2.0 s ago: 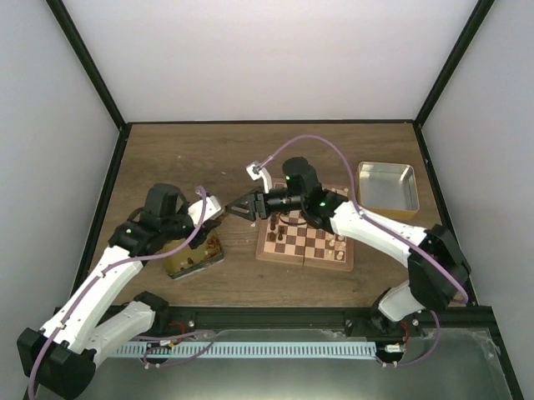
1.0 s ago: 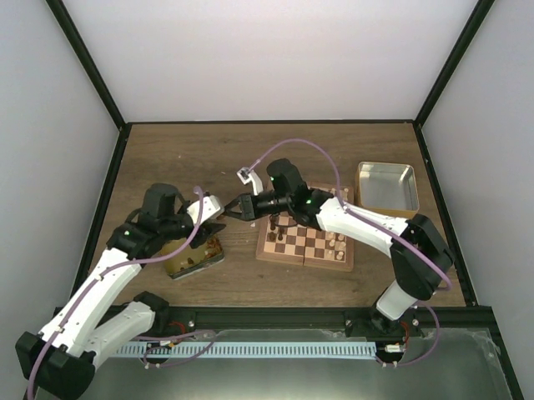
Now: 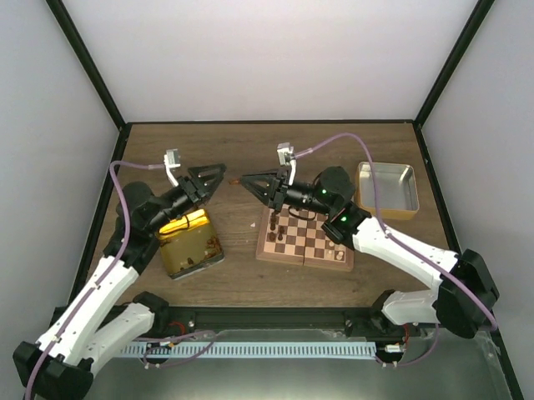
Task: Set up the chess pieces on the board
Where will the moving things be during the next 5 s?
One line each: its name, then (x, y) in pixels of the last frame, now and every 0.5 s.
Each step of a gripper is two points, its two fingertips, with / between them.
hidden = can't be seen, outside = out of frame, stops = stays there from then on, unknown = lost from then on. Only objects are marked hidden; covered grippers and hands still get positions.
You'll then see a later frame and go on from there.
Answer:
dark brown chess piece: (235, 182) (241, 172) (239, 173) (240, 171) (246, 172) hidden hidden hidden hidden hidden hidden
robot's left gripper: (223, 175)/(226, 167) (236, 172)/(232, 161) (238, 171)/(234, 163) (238, 168)/(237, 167) (234, 153)/(236, 153) (264, 187)/(267, 187) (273, 187)/(275, 188) (278, 188)/(280, 189) (279, 188)/(281, 189) (276, 188)/(282, 190) (270, 183)/(283, 186)
robot's right gripper: (242, 179)/(243, 177) (246, 175)/(248, 169) (243, 177)/(245, 170) (242, 180)/(245, 169) (262, 175)/(280, 158) (313, 178)/(334, 186) (329, 182)/(350, 192) (329, 182)/(350, 193) (329, 182)/(350, 193) (327, 183)/(348, 194) (324, 184)/(345, 194)

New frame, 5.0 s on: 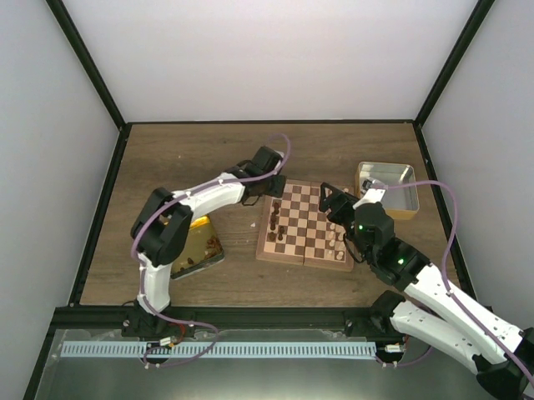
robot's left gripper: (268, 181)/(283, 184) (206, 184)/(224, 180) (168, 231)/(179, 224) (163, 239)/(168, 235) (177, 240)/(181, 237) (163, 239)/(171, 232) (164, 239)/(166, 237) (174, 228)/(177, 226) (159, 233)/(165, 228) (172, 231)/(173, 230) (168, 227)/(179, 219)
robot's right gripper: (323, 184)/(344, 194) (307, 188)/(329, 197) (300, 189)/(322, 197) (300, 188)/(322, 195) (300, 188)/(321, 195) (299, 188)/(321, 195) (300, 188)/(321, 195) (299, 188)/(321, 195) (299, 186)/(321, 193) (299, 186)/(320, 194) (281, 190)/(302, 193)

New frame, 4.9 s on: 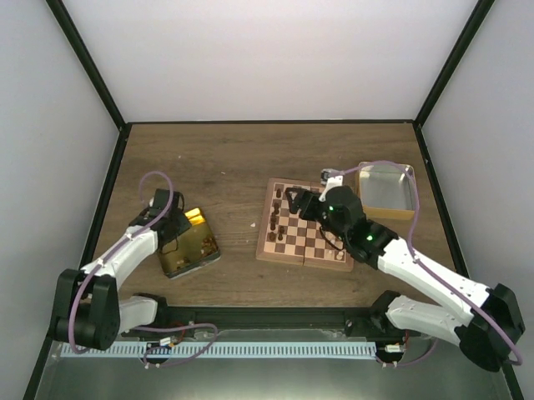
small dark chess piece: (180, 262) (180, 262) (178, 263) hidden hidden hidden hidden hidden (272, 244) stops
robot's left gripper: (174, 227)/(181, 222) (160, 236)/(167, 227) (157, 244)/(161, 232) (157, 246)/(159, 236) (159, 244)/(159, 241) (169, 237)/(170, 235) (203, 218)/(204, 216) (244, 224)/(246, 222) (269, 243)/(271, 241) (273, 247)/(275, 245) (273, 249)/(274, 247)
robot's right gripper: (287, 189)/(308, 193) (273, 194)/(292, 195) (272, 191)/(292, 191) (272, 191)/(292, 191) (273, 190)/(294, 190) (274, 189)/(295, 190) (275, 190)/(296, 191) (301, 178)/(325, 182) (306, 179)/(330, 184) (309, 179)/(333, 185) (310, 180)/(334, 186)

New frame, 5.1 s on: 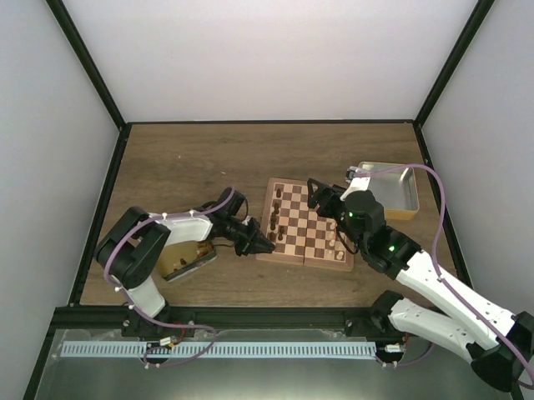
robot's left gripper: (273, 250)/(274, 248) (272, 251)/(275, 246) (271, 250)/(275, 244) (254, 237)/(262, 230) (192, 242)/(198, 239) (191, 243)/(199, 240) (196, 242)/(201, 240) (191, 237)/(194, 235) (194, 230)/(198, 228) (221, 215)/(225, 214) (250, 217)/(253, 218)
robot's right gripper: (310, 180)/(334, 186) (310, 180)/(333, 186) (308, 180)/(332, 187) (305, 181)/(328, 187) (290, 189)/(313, 192) (284, 192)/(307, 195) (284, 191)/(306, 194) (284, 191)/(306, 194) (268, 195)/(289, 196) (240, 200)/(257, 199) (251, 204)/(263, 206)

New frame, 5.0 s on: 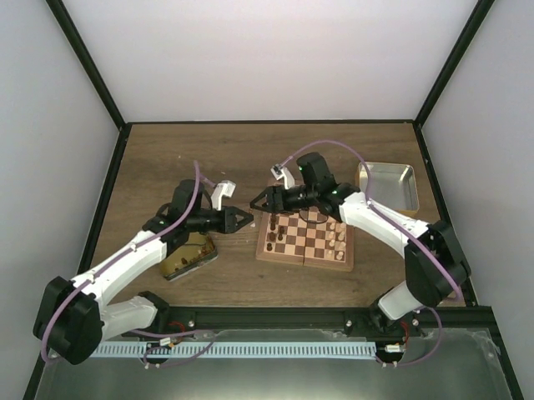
robot's left gripper: (251, 217)/(253, 218) (254, 219)/(256, 220) (252, 217)/(258, 218) (241, 204)/(254, 204) (232, 200)/(246, 198) (232, 202)/(246, 199) (231, 202)/(245, 199) (205, 213)/(222, 206) (193, 247)/(203, 242) (201, 246)/(210, 240) (201, 243)/(208, 238)
robot's right gripper: (251, 205)/(263, 207) (251, 211)/(256, 212) (253, 207)/(255, 208) (284, 192)/(287, 192) (290, 195)/(294, 195) (286, 184)/(290, 184) (285, 184)/(293, 184) (284, 170)/(300, 171) (283, 177)/(298, 179) stops

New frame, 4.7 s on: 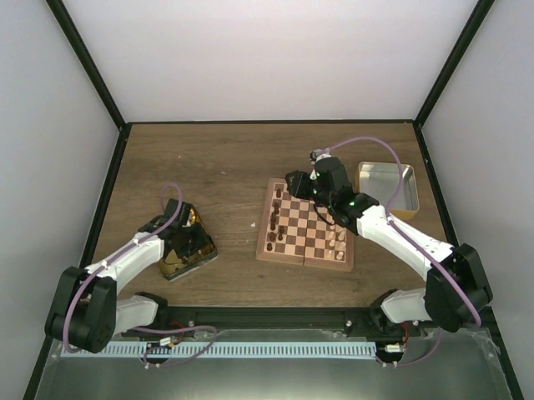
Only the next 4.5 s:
robot's left gripper: (201, 244)/(210, 239) (198, 243)/(203, 239) (193, 243)/(197, 241) (187, 233)/(190, 231) (181, 233)/(184, 231) (195, 217)/(198, 215) (181, 239)/(191, 232) (190, 247)/(199, 240) (189, 241)/(192, 238) (191, 224)/(194, 221)
robot's right gripper: (287, 176)/(300, 179) (286, 177)/(299, 180) (285, 178)/(298, 181) (284, 179)/(297, 182) (260, 194)/(273, 195) (219, 220)/(229, 220) (224, 218)/(237, 219) (228, 216)/(242, 216) (229, 217)/(243, 216) (219, 221)/(233, 220)

